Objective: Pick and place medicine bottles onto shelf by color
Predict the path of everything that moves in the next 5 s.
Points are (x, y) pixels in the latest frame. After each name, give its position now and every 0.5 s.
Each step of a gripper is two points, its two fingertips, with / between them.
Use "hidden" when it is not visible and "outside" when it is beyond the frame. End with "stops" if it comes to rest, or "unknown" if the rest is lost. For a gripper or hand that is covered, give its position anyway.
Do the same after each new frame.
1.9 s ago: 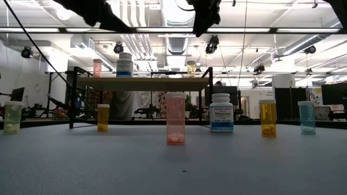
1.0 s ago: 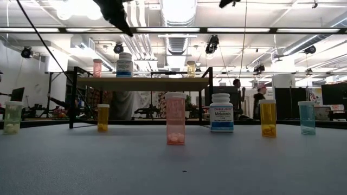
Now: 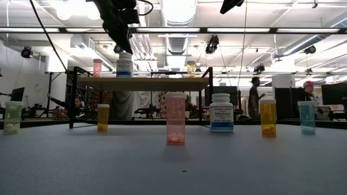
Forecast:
robot's left gripper: (130, 54)/(130, 54) (129, 55)/(129, 55) (130, 56)/(130, 56) (129, 56)/(129, 56) (119, 42)/(119, 42) (118, 64)/(118, 64) (117, 64)/(117, 64) (118, 64)/(118, 64) (125, 35)/(125, 35) (103, 43)/(103, 43) (100, 78)/(99, 80)
robot's right gripper: (219, 4)/(216, 11) (219, 4)/(216, 11) (219, 4)/(216, 12) (219, 4)/(216, 12) (219, 4)/(216, 12) (219, 4)/(216, 12) (220, 6)/(217, 13) (221, 10)/(218, 17) (223, 6)/(217, 14) (222, 19)/(213, 25) (221, 13)/(212, 18)

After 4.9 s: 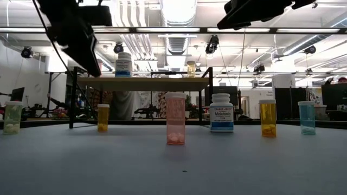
amber pill bottle: (103, 118) (103, 118) (103, 118) (105, 118) (124, 93) (122, 76) (114, 62) (109, 60) (107, 67) (106, 71) (106, 71)
robot's left gripper: (99, 73)/(97, 74) (105, 94)/(105, 97) (102, 102)/(103, 105) (102, 103)/(103, 105) (118, 88)/(119, 87) (123, 7)/(124, 5) (106, 40)/(108, 41) (107, 59)/(110, 59) (104, 66)/(107, 67) (104, 66)/(108, 67) (100, 60)/(106, 61)
robot's right gripper: (221, 13)/(212, 18) (225, 24)/(216, 28) (225, 24)/(216, 28) (225, 24)/(216, 28) (226, 25)/(216, 29) (226, 25)/(216, 29) stops

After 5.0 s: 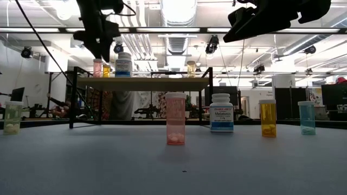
robot's left gripper: (100, 60)/(106, 61) (108, 55)/(110, 55) (109, 56)/(110, 56) (108, 61)/(108, 61) (106, 63)/(106, 63) (106, 64)/(106, 64) (102, 63)/(102, 63) (104, 59)/(104, 59) (125, 23)/(125, 23) outside outside
robot's right gripper: (227, 28)/(217, 32) (228, 29)/(218, 33) (228, 31)/(218, 34) (228, 31)/(219, 35) (228, 31)/(219, 35) (228, 31)/(219, 35) (228, 31)/(219, 35) (228, 31)/(219, 35) (225, 26)/(217, 32) (206, 30)/(199, 39) (173, 41)/(168, 54)

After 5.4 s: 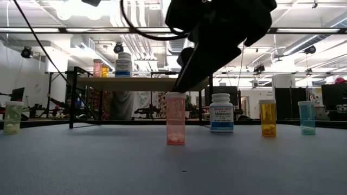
pink pill bottle: (176, 118) (176, 118) (176, 118) (158, 64) (137, 20) (136, 48) (145, 66) stops
robot's right gripper: (165, 78)/(159, 86) (161, 87)/(157, 94) (158, 87)/(156, 91) (157, 42)/(155, 50) outside/(133, 3) (132, 36)/(135, 39) (141, 55)/(143, 58) (142, 57)/(146, 60) (144, 48)/(148, 52) (152, 56)/(154, 57) (150, 64)/(151, 64)

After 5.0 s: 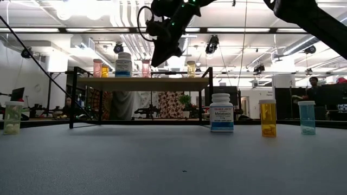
white melatonin bottle: (221, 113) (221, 113) (221, 113) (221, 113) (221, 113) (221, 113) (221, 113) (221, 113) (221, 113) (209, 85) (185, 31)
robot's right gripper: (150, 64)/(151, 64) (156, 54)/(157, 55) (176, 45)/(176, 47) (183, 39)/(182, 41) (146, 55)/(146, 55) (174, 48)/(173, 51) (205, 59)/(200, 64) (219, 97)/(219, 96) (209, 100)/(210, 100) (209, 98)/(210, 99) (183, 19)/(184, 29)

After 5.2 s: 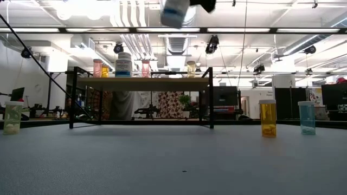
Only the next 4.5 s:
white melatonin bottle: (176, 9) (151, 9) (159, 42) (160, 66) (160, 69) (160, 69) (157, 69) (149, 69) (144, 70) (140, 70)
robot's right gripper: outside/(174, 1) outside/(152, 2) (158, 34)/(160, 37) (157, 62)/(158, 65) (157, 60)/(158, 64) (167, 53)/(168, 55) (167, 69)/(167, 69) (158, 69)/(158, 69) (153, 66)/(153, 66) (148, 66)/(148, 66)

